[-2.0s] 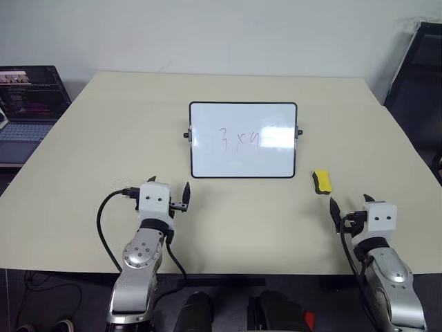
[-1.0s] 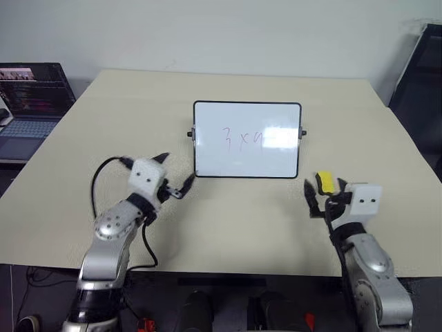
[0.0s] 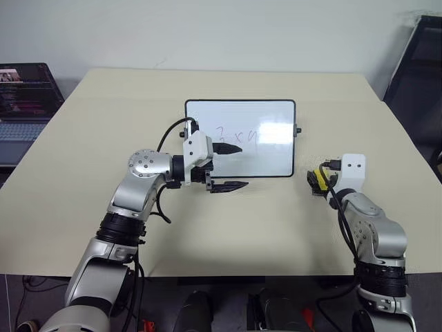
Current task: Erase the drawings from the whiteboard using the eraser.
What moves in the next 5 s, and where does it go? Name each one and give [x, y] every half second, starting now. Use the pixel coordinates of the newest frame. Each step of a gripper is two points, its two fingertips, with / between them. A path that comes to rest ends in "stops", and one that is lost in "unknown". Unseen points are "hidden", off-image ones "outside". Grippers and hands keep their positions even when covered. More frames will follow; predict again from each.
yellow and black eraser: [322, 181] [322, 181] [325, 181] [310, 176] [280, 141] [262, 129] [258, 143] [257, 138] stops
left gripper: [242, 150]/[249, 183] [243, 150]/[249, 183] [244, 150]/[251, 183] [228, 147]/[244, 174] [217, 146]/[236, 166] [216, 147]/[236, 167] [217, 147]/[237, 170] [217, 148]/[237, 171] [217, 150]/[237, 172] stops
right gripper: [308, 171]/[336, 172] [309, 173]/[336, 173] [315, 172]/[331, 172] [298, 172]/[315, 170] [269, 141]/[284, 135] [252, 130]/[267, 123] [249, 146]/[262, 138] [248, 141]/[261, 133] stops

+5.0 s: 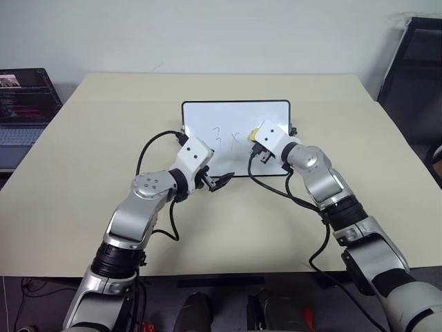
yellow and black eraser: [259, 138] [264, 151] [270, 146] [262, 149] [249, 140] [240, 130] [237, 145] [241, 127] [239, 140] [242, 150] [237, 153]
left gripper: [215, 151]/[235, 172] [211, 150]/[231, 171] [184, 145]/[211, 158] [179, 147]/[205, 160] [179, 146]/[203, 161] [183, 146]/[205, 165] [192, 151]/[212, 170] [195, 153]/[215, 172] [198, 152]/[218, 172] [199, 154]/[220, 173] [199, 158]/[220, 178]
right gripper: [251, 140]/[264, 132] [256, 154]/[269, 145] [256, 142]/[273, 139] [247, 146]/[264, 141] [235, 139]/[251, 132] [229, 131]/[243, 124] [229, 149]/[240, 140] [233, 130]/[245, 121] [231, 145]/[242, 135] [234, 155]/[244, 144] [230, 158]/[240, 147]

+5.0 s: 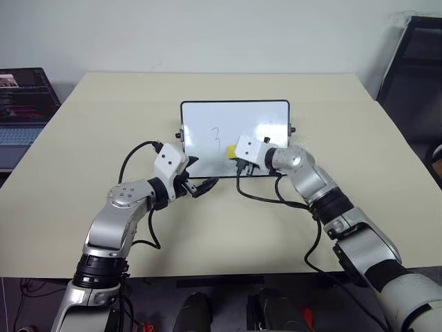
yellow and black eraser: [237, 153] [240, 135] [243, 144] [256, 148] [270, 153] [253, 142] [220, 124] [223, 131] [225, 133] [227, 133] [233, 136]
left gripper: [199, 158]/[220, 178] [199, 158]/[220, 178] [196, 157]/[217, 176] [184, 153]/[208, 167] [174, 150]/[200, 161] [171, 147]/[197, 159] [176, 150]/[199, 165] [183, 148]/[206, 164] [187, 152]/[209, 168] [186, 158]/[209, 174] [190, 158]/[212, 175]
right gripper: [230, 158]/[240, 147] [231, 139]/[243, 129] [232, 147]/[246, 137] [243, 147]/[258, 140] [255, 150]/[272, 145] [240, 139]/[256, 135] [212, 127]/[224, 118] [215, 135]/[227, 126] [218, 138]/[228, 126] [221, 138]/[229, 126] [226, 141]/[232, 128]

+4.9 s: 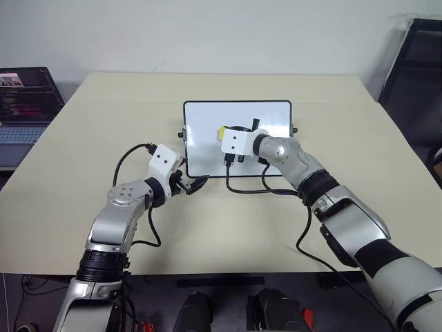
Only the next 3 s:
yellow and black eraser: [228, 135] [251, 139] [274, 144] [323, 180] stops
left gripper: [187, 159]/[209, 175] [203, 155]/[223, 174] [219, 150]/[237, 172] [255, 175]/[261, 205] [274, 172]/[276, 203] [278, 173]/[280, 205] [237, 159]/[253, 182]
right gripper: [222, 140]/[227, 127] [242, 142]/[252, 132] [262, 144]/[277, 137] [313, 178]/[329, 174] [314, 178]/[330, 176] [309, 177]/[336, 174] [305, 173]/[336, 168]

